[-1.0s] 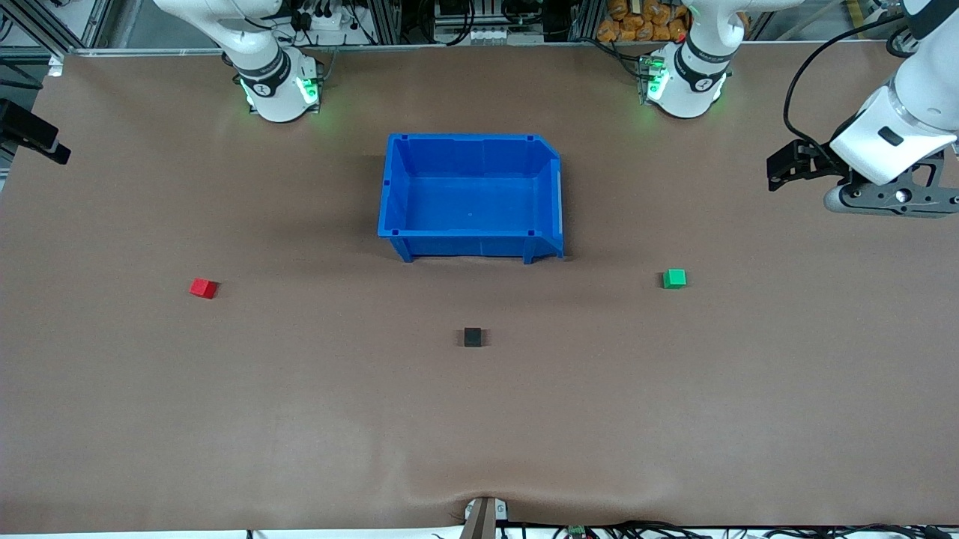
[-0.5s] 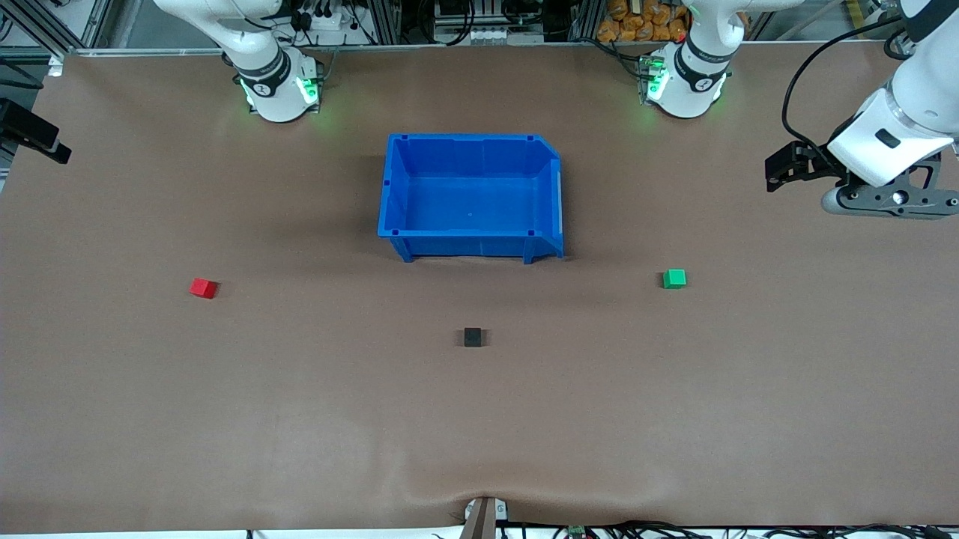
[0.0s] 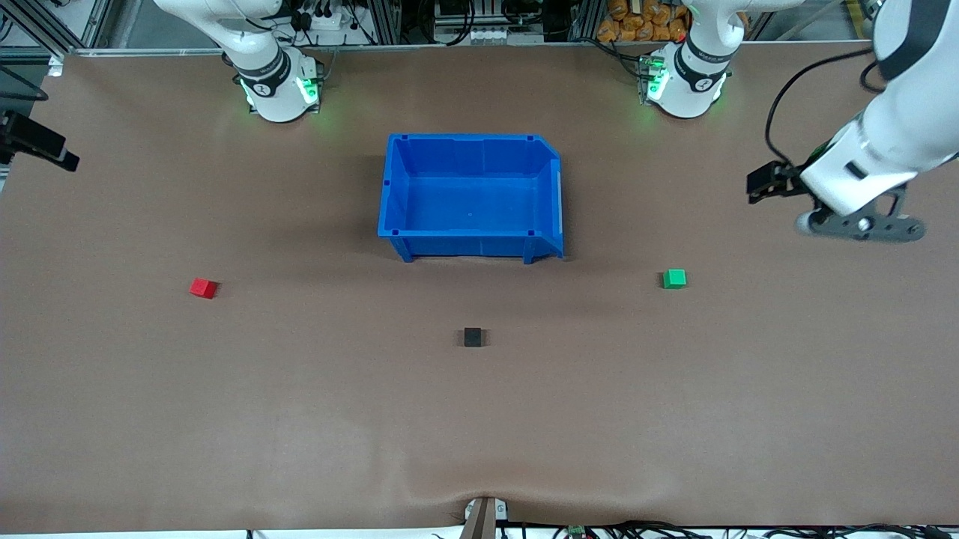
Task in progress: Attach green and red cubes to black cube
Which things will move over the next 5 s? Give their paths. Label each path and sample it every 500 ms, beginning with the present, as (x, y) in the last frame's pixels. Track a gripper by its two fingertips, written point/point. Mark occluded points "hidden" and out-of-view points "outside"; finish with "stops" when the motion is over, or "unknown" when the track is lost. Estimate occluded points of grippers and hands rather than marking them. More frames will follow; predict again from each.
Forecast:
red cube: (204, 289) (204, 289) (204, 289) (204, 289) (204, 289) (206, 287) (225, 291) (299, 315) (384, 336) (432, 341) (454, 333)
green cube: (674, 279) (674, 279) (674, 279) (674, 279) (674, 279) hidden (670, 293) (655, 307) (622, 324) (577, 323) (537, 337)
robot's left gripper: (754, 205)/(815, 210) (704, 248)/(756, 255) (659, 265)/(702, 274) (658, 284)/(698, 284) (654, 280)/(692, 280) (668, 287)/(688, 287) (670, 297)/(685, 294) (659, 316)/(673, 306) (623, 336)/(632, 321) (579, 333)/(582, 316) (541, 344)/(539, 327)
robot's right gripper: (14, 159)/(76, 167) (63, 210)/(118, 218) (131, 266)/(175, 275) (166, 290)/(204, 300) (175, 285)/(207, 292) (195, 286)/(210, 289) (210, 284)/(223, 292) (295, 308)/(301, 324) (380, 328)/(382, 345) (429, 332)/(428, 349) (451, 324)/(450, 341)

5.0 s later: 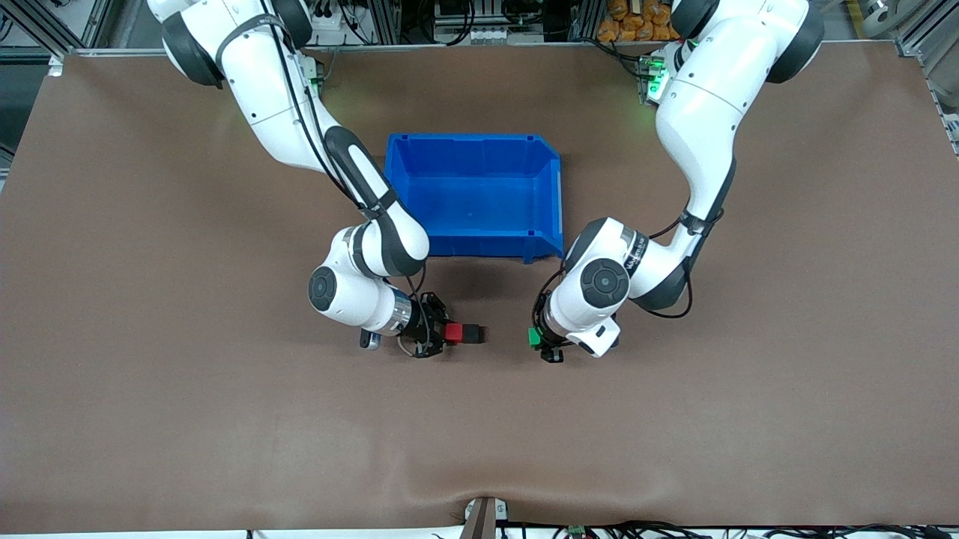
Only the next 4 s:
green cube: (536, 337) (512, 338) (496, 325) (490, 328) stops
robot's left gripper: (540, 345)/(538, 328) (515, 347)/(513, 330) (499, 334)/(498, 317) (491, 339)/(490, 323) (493, 353)/(494, 322) (523, 373)/(530, 333) (634, 373)/(651, 329) (699, 286)/(737, 255) (786, 213)/(846, 207)
robot's right gripper: (451, 324)/(450, 341) (450, 319)/(447, 348) (409, 311)/(412, 352) (277, 308)/(296, 350) (141, 291)/(179, 320) (9, 215)/(66, 220) (36, 180)/(96, 179) (12, 161)/(79, 162) (5, 160)/(74, 160)

